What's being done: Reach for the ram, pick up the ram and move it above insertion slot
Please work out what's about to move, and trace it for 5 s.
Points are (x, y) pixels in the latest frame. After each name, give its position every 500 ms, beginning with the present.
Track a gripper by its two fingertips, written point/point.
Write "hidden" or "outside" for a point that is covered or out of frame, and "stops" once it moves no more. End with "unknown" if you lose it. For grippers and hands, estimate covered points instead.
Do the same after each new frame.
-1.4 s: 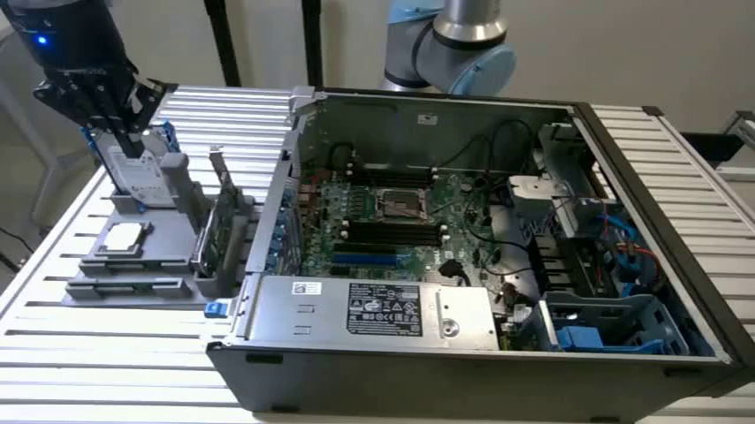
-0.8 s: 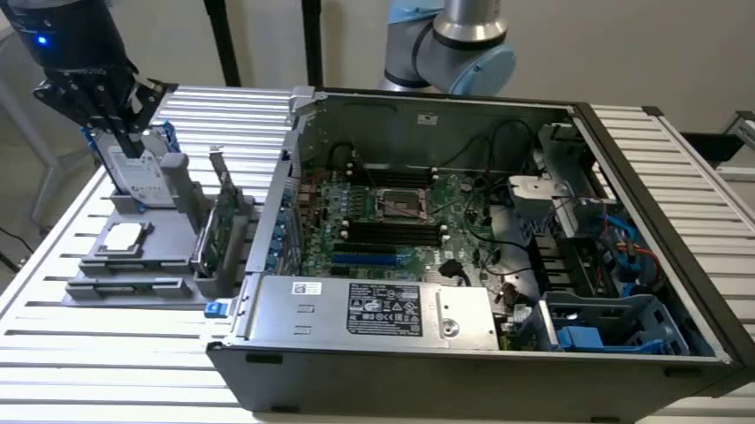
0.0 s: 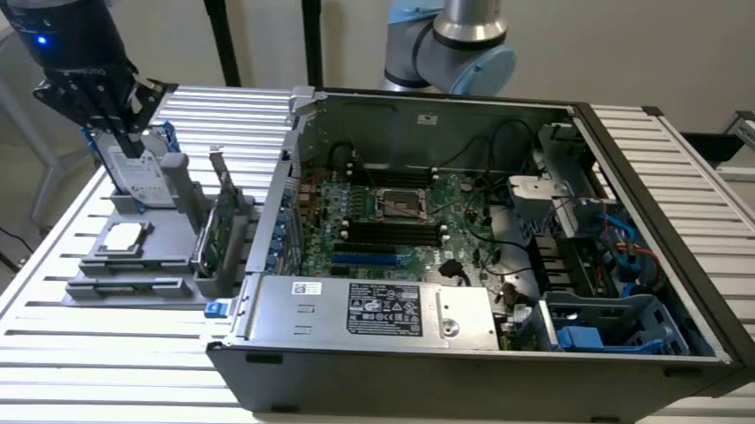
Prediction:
gripper: (139, 154)/(139, 154) (134, 162)/(133, 162) (126, 175)/(126, 175) (118, 191)/(118, 191) (112, 206)/(111, 206) (105, 214)/(104, 214) (98, 215)/(97, 215) stops

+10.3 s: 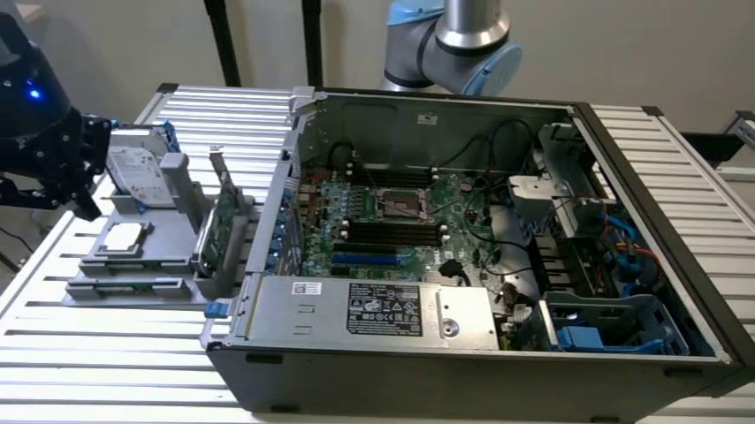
gripper: (92, 217)/(92, 218) (93, 219)/(92, 219) (93, 220)/(93, 220) (94, 221)/(94, 221) (95, 221)/(95, 222) (95, 222)/(95, 222) (96, 221)/(95, 223) (100, 217)/(93, 233) (105, 221)/(96, 240) (108, 226)/(100, 245) (111, 232)/(103, 250)

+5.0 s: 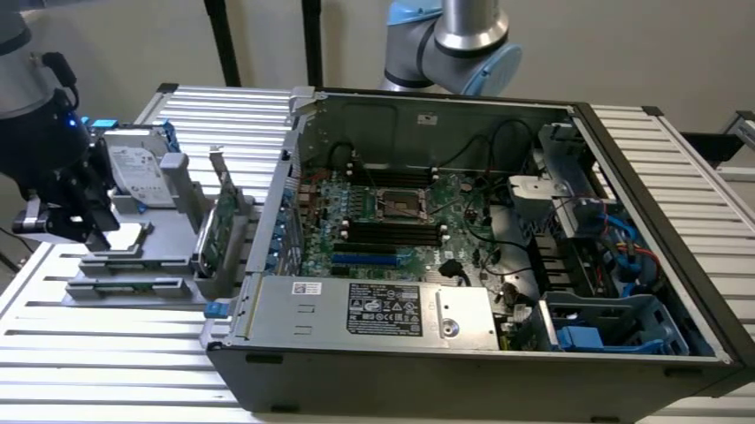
gripper: (111, 232)/(103, 250) (114, 237)/(106, 256) (117, 243)/(109, 262) (120, 249)/(112, 267) (123, 253)/(115, 272) (125, 258)/(118, 276) (127, 262)/(120, 281) (128, 266)/(120, 285) (130, 270)/(123, 289) stops

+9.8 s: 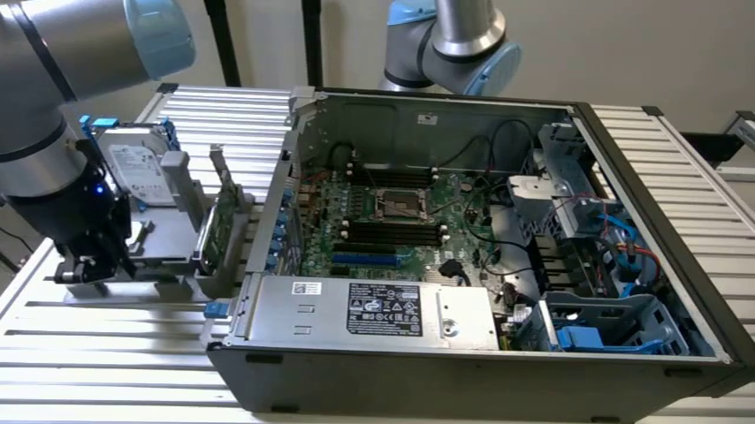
green RAM stick: (124, 276) (120, 266) (116, 257) (112, 247) (119, 235) (128, 221) (138, 206) (151, 191) (165, 180) (182, 172) (206, 171)
gripper: (129, 279)/(129, 281) (125, 272)/(124, 274) (119, 261)/(118, 263) (117, 250)/(116, 252) (123, 237)/(122, 240) (135, 224)/(134, 227) (148, 210)/(147, 213) (163, 195)/(162, 197) (177, 178)/(177, 180) (195, 169)/(195, 172) (220, 168)/(219, 170)

